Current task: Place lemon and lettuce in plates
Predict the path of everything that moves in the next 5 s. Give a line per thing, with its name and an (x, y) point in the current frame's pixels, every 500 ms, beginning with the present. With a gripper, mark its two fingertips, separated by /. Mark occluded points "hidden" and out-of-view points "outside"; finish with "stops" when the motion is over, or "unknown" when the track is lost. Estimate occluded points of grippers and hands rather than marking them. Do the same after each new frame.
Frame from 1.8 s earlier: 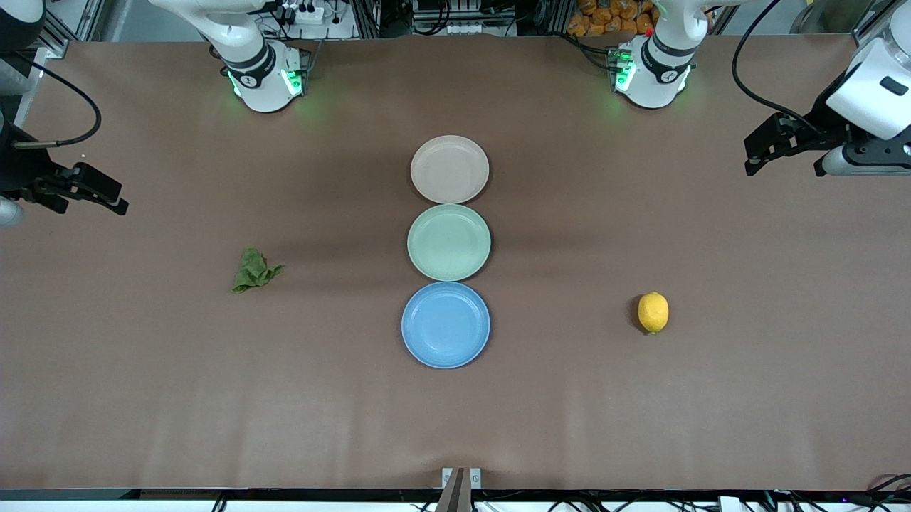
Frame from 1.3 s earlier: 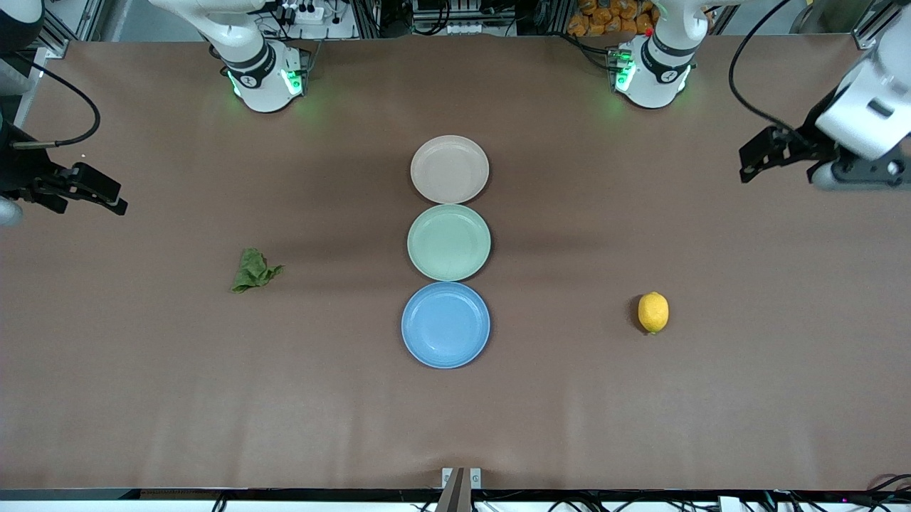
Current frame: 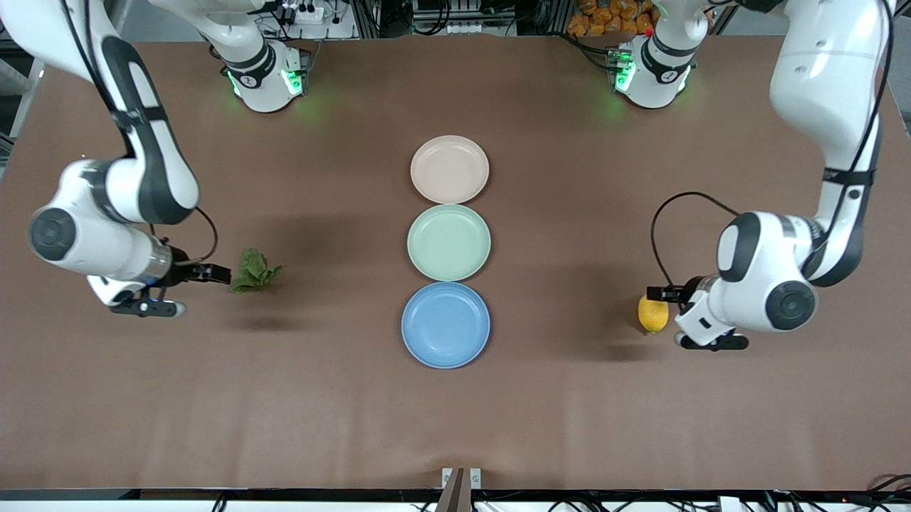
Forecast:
yellow lemon: (653, 311) (653, 313) (653, 314) (628, 315) (569, 318) (509, 320) (468, 320) (460, 318) (459, 326) (464, 328) (468, 325)
green lettuce leaf: (255, 272) (256, 271) (257, 269) (261, 262) (268, 247) (275, 232) (311, 207) (378, 177) (429, 165) (444, 171) (449, 174)
robot's left gripper: (653, 293)/(692, 293) (639, 301)/(676, 302) (637, 305)/(667, 306) (636, 314)/(662, 315) (582, 327)/(608, 330) (493, 319)/(518, 319) (445, 310)/(470, 309) (447, 314)/(470, 312) (445, 314)/(477, 313) (445, 314)/(480, 313) (451, 320)/(488, 318)
robot's right gripper: (188, 277)/(227, 280) (218, 284)/(254, 285) (230, 282)/(265, 282) (235, 278)/(264, 279) (246, 273)/(247, 274) (261, 253)/(262, 253) (303, 222)/(304, 222) (385, 190)/(385, 190) (425, 181)/(426, 182) (440, 185)/(441, 185) (437, 182)/(447, 185)

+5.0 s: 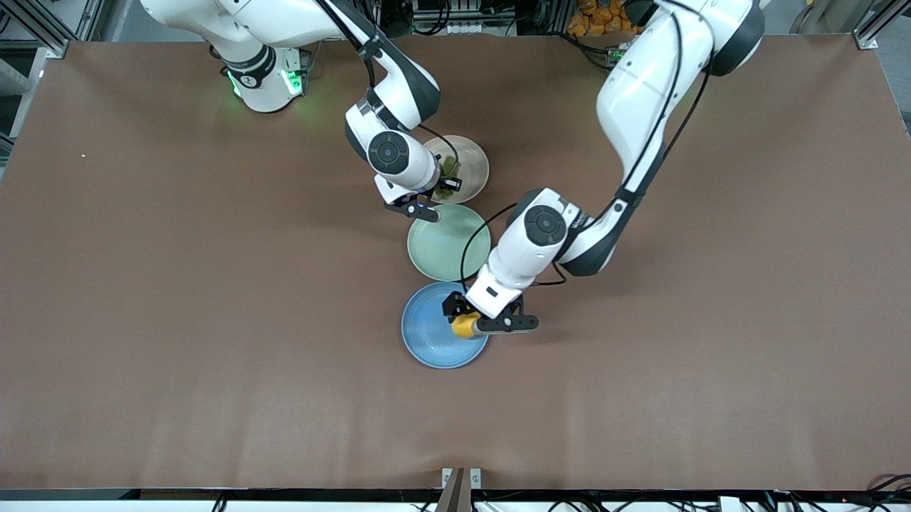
robot's left gripper: (449, 319)/(486, 318) (501, 327)/(543, 321) (577, 304)/(625, 299) (669, 267)/(723, 265) (709, 226)/(769, 224) (726, 201)/(788, 200) (751, 195)/(813, 195) (756, 193)/(819, 193) (755, 189)/(818, 189) stops
robot's right gripper: (438, 183)/(446, 185) (423, 183)/(456, 192) (350, 226)/(386, 240) (220, 244)/(267, 250) (111, 234)/(165, 237) (86, 210)/(143, 215) (92, 211)/(148, 215) stops

